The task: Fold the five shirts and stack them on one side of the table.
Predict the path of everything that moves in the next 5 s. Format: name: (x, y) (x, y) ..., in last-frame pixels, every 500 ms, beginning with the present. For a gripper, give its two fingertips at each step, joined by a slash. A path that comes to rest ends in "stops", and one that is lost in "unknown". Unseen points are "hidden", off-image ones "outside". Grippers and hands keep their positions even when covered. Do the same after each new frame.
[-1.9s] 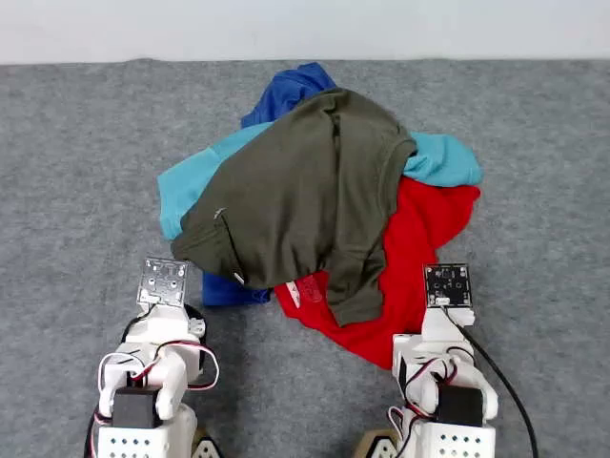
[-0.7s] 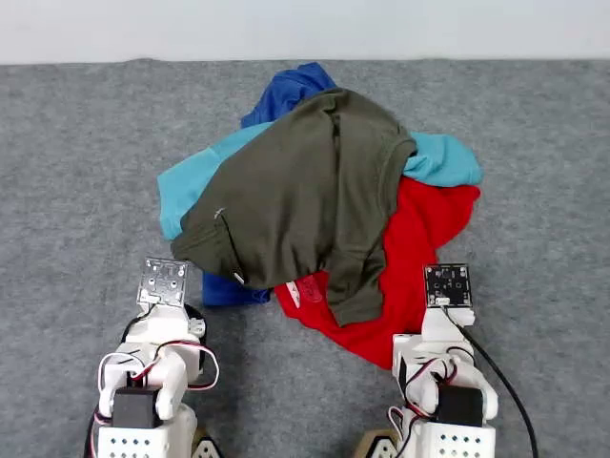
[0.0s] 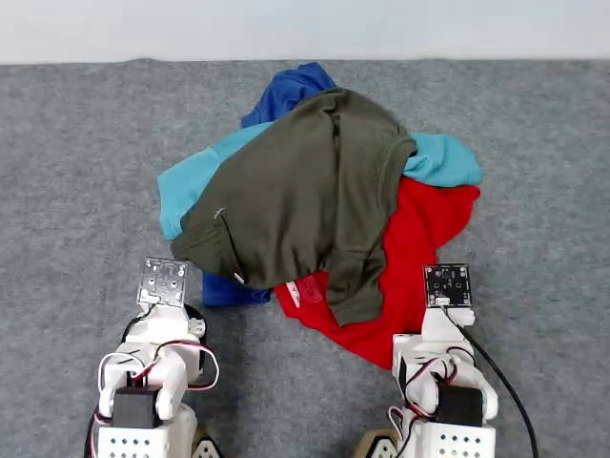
olive green shirt: (303, 200) (303, 200) (303, 200) (303, 200) (303, 200) (303, 200) (302, 198) (295, 188) (245, 173) (126, 206) (53, 235)
turquoise shirt: (313, 177) (313, 177) (313, 177) (313, 177) (313, 177) (313, 177) (312, 177) (309, 177) (277, 180) (178, 215) (107, 245)
red shirt: (374, 260) (374, 260) (374, 260) (374, 260) (374, 260) (374, 260) (368, 259) (342, 257) (275, 249) (161, 273) (90, 294)
royal blue shirt: (267, 186) (267, 186) (267, 186) (267, 186) (267, 186) (267, 186) (265, 185) (258, 178) (226, 161) (132, 187) (63, 218)
left gripper: (181, 311)/(191, 311) (180, 308)/(190, 308) (175, 291)/(185, 292) (157, 258)/(168, 259) (177, 219)/(200, 233) (215, 204)/(253, 230) (238, 201)/(279, 231) (226, 197)/(247, 212) (172, 181)/(182, 186) outside outside

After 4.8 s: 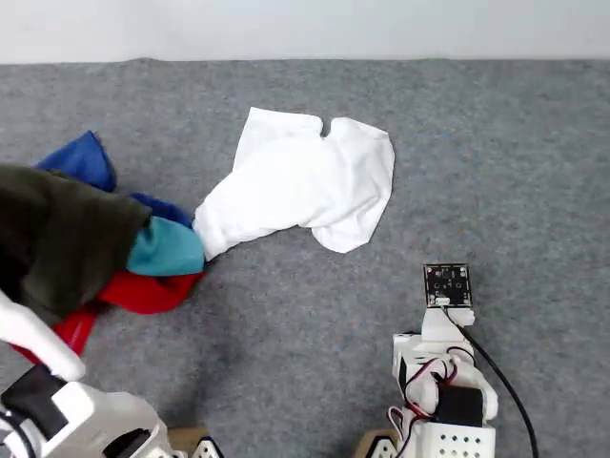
olive green shirt: (55, 234) (49, 236) stops
turquoise shirt: (114, 240) (95, 251) (76, 262) (76, 262) (76, 262) (76, 262) (76, 262) (76, 262) (76, 262) hidden hidden
red shirt: (95, 294) (81, 295) (67, 296) (67, 296) (67, 296) (67, 296) (67, 296) (67, 296) (67, 296) hidden (67, 296)
royal blue shirt: (71, 212) (51, 228) (30, 243) stops
white printed shirt: (301, 182) (301, 182) (301, 182) (301, 182) (301, 182) (301, 182) (302, 182) (303, 184) (283, 194) (225, 237) (216, 262)
left gripper: outside outside outside (69, 191)/(112, 181) (152, 195)/(190, 208) (224, 203)/(251, 226) (248, 207)/(264, 224) (256, 202)/(264, 207) (230, 199)/(238, 205) (135, 240)/(149, 248) (101, 267)/(141, 283)
right gripper: (410, 334)/(419, 334) (410, 334)/(419, 334) (410, 334)/(419, 334) (410, 334)/(419, 334) (410, 334)/(419, 334) (410, 334)/(419, 334) (410, 334)/(419, 334) (414, 329)/(424, 329) (434, 304)/(444, 304) (433, 285)/(448, 286) (397, 271)/(427, 266)

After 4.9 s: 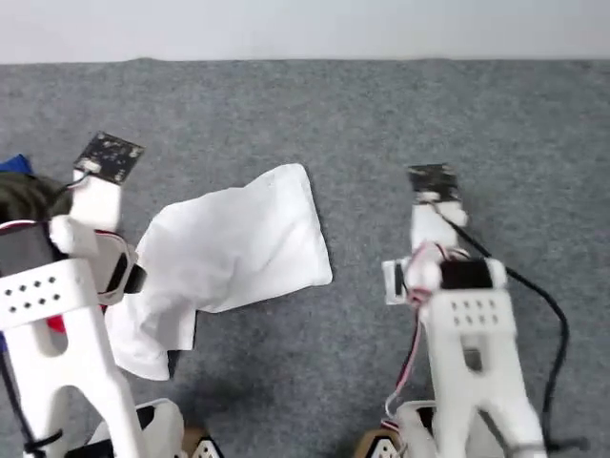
white printed shirt: (216, 262) (216, 262) (215, 262) (214, 261) (214, 261) (215, 261) (219, 254) (239, 239) (260, 265) (267, 277) (271, 279)
left gripper: (103, 267)/(142, 284) (93, 266)/(135, 278) (83, 266)/(128, 271) (74, 265)/(122, 265) (74, 265)/(122, 265) (74, 265)/(122, 265) (72, 267)/(120, 267) (62, 274)/(109, 274) (72, 272)/(118, 276) (136, 247)/(182, 260) (172, 239)/(208, 254)
right gripper: (404, 277)/(435, 273) (367, 246)/(394, 239) (329, 215)/(354, 206) (297, 188)/(321, 177) (288, 176)/(313, 164) (288, 183)/(300, 176) (297, 167)/(305, 163) (339, 141)/(347, 137) (383, 197)/(390, 192) (408, 282)/(416, 278) (416, 291)/(423, 287)

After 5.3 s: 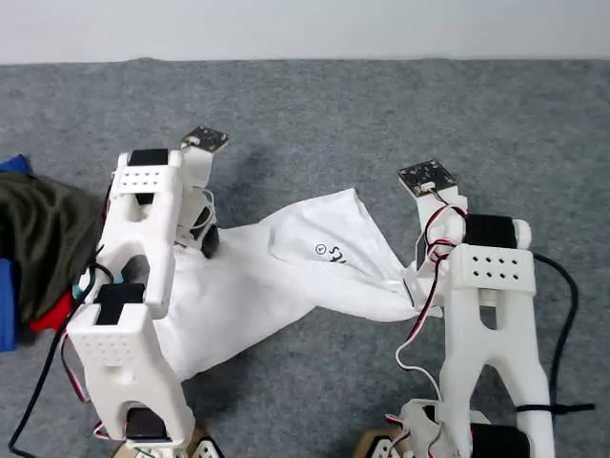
white printed shirt: (271, 279) (261, 230) (267, 185) (270, 191) (255, 235) (261, 274) (266, 302) (269, 312) (268, 311) stops
left gripper: (179, 240)/(210, 256) (151, 172)/(170, 180) (115, 109)/(125, 113) (35, 125)/(45, 127) (30, 158)/(44, 166) (82, 197)/(96, 208) (137, 248)/(146, 255) (148, 267)/(156, 272) (143, 268)/(151, 272) (145, 270)/(152, 275) (142, 265)/(149, 269)
right gripper: (416, 291)/(423, 287) (437, 223)/(445, 219) (465, 148)/(477, 145) (494, 129)/(512, 127) (486, 166)/(503, 164) (458, 217)/(471, 214) (425, 275)/(434, 271) (406, 306)/(425, 295) (372, 326)/(399, 308) (340, 344)/(367, 324) (341, 334)/(364, 318)

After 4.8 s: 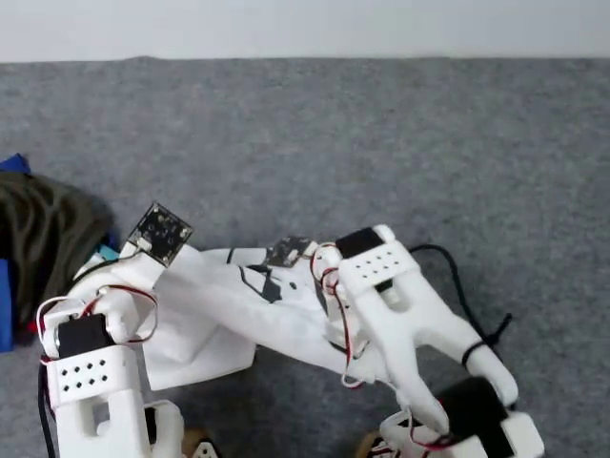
white printed shirt: (267, 311) (264, 303) (261, 295) (258, 280) (252, 240) (247, 200) (247, 187) (257, 213) (268, 239) (272, 250) (272, 250)
left gripper: (145, 270)/(152, 275) (137, 257)/(145, 262) (129, 243)/(137, 248) (120, 219)/(129, 224) (108, 148)/(124, 154) (97, 77)/(118, 85) (108, 56)/(134, 67) (154, 112)/(183, 128) (201, 167)/(232, 189) (223, 195)/(251, 217) (229, 204)/(249, 222)
right gripper: (337, 347)/(362, 330) (348, 313)/(366, 300) (358, 279)/(370, 270) (370, 239)/(378, 234) (389, 176)/(398, 171) (409, 113)/(419, 107) (417, 106)/(427, 100) (408, 182)/(417, 176) (400, 258)/(408, 252) (395, 290)/(403, 284) (394, 292)/(401, 286)

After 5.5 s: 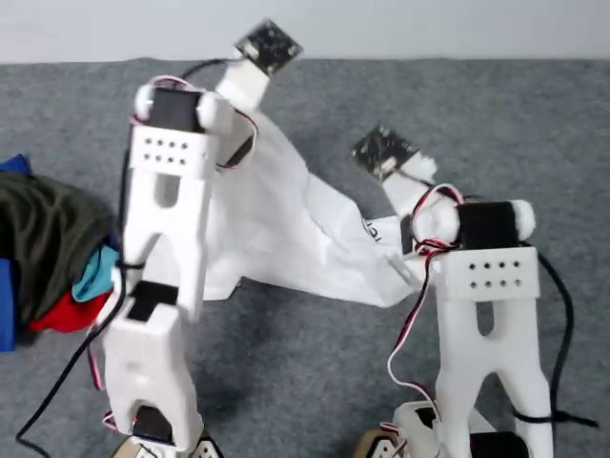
white printed shirt: (267, 227) (255, 181) (255, 186) (281, 286) (281, 290) (281, 293) (270, 285) (243, 253) (231, 235) (229, 227) (224, 291)
left gripper: (215, 153)/(223, 158) (179, 97)/(189, 103) (130, 122)/(139, 127) (168, 289)/(177, 296) (166, 298)/(181, 311) (164, 307)/(184, 326) (147, 281)/(160, 293) (116, 228)/(125, 234) outside outside outside
right gripper: (405, 263)/(413, 258) (455, 138)/(465, 135) (460, 172)/(470, 168) (393, 271)/(400, 266) (391, 273)/(399, 268) (389, 274)/(397, 270) (392, 267)/(400, 262) (398, 242)/(407, 236) (455, 187)/(471, 182) (522, 132)/(547, 126) (530, 222)/(555, 214)

